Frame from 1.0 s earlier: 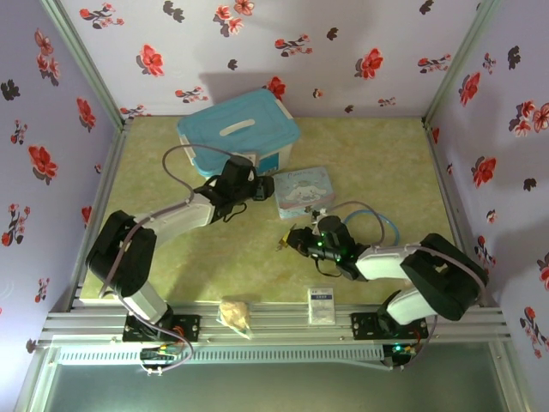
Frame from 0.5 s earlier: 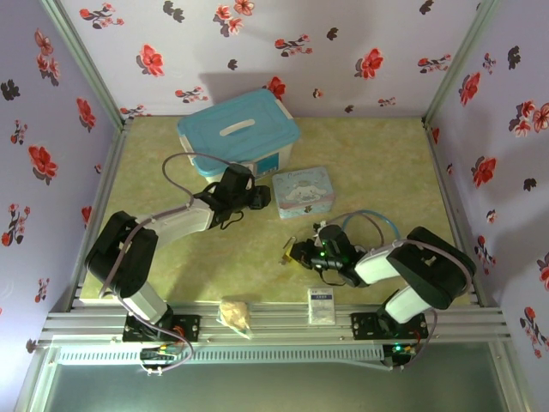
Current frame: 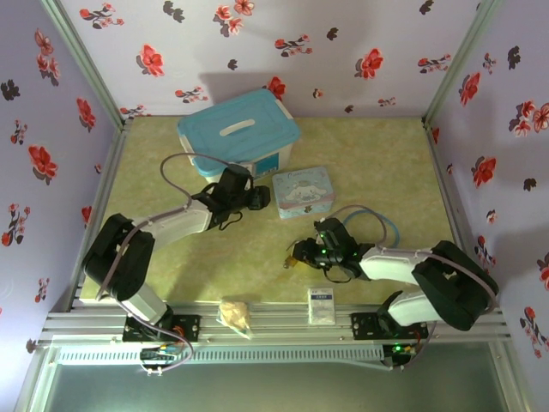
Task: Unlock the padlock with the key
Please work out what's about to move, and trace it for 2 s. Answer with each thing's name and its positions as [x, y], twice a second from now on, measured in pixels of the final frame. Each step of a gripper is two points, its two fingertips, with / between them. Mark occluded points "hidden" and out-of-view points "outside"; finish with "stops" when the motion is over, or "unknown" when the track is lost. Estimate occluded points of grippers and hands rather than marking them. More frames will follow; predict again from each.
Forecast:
robot's left gripper: [253, 194]/[266, 193] [223, 189]/[252, 189] [163, 192]/[195, 192] [142, 197]/[173, 192] [146, 196]/[176, 192]
robot's right gripper: [294, 252]/[299, 255] [306, 218]/[332, 223] [372, 184]/[403, 194] [377, 191]/[405, 199] [375, 190]/[404, 198]

